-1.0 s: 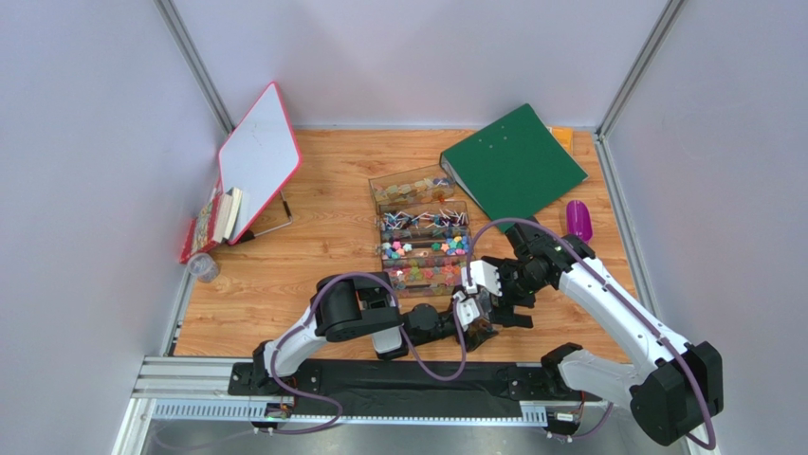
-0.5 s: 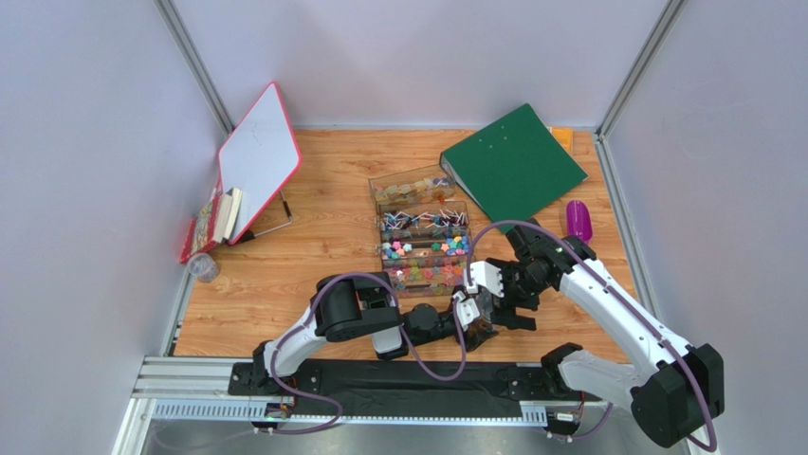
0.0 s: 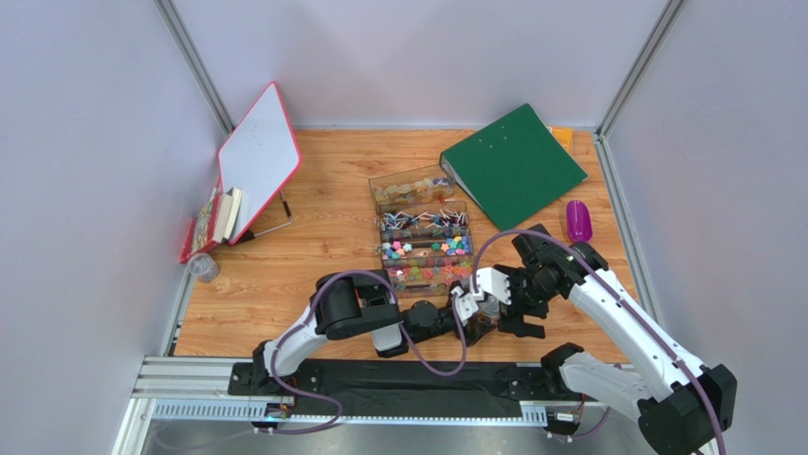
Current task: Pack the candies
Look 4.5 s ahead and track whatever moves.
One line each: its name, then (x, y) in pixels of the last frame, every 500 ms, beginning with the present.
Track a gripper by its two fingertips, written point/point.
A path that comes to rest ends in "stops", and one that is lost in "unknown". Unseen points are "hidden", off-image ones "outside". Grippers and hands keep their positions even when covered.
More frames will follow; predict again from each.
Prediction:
robot's left gripper: (481, 296)/(495, 324) (480, 294)/(494, 322) (480, 294)/(494, 322) (480, 294)/(494, 322) (480, 294)/(494, 322) (480, 295)/(494, 323) (481, 295)/(494, 323) (481, 296)/(495, 324) (472, 295)/(487, 326) (442, 267)/(455, 303)
robot's right gripper: (519, 335)/(515, 298) (516, 315)/(511, 276) (503, 312)/(493, 276) (497, 311)/(487, 276) (497, 314)/(487, 279) (498, 316)/(490, 280) (496, 314)/(494, 281) (499, 318)/(502, 282) (512, 319)/(515, 282) (522, 260)/(551, 237)

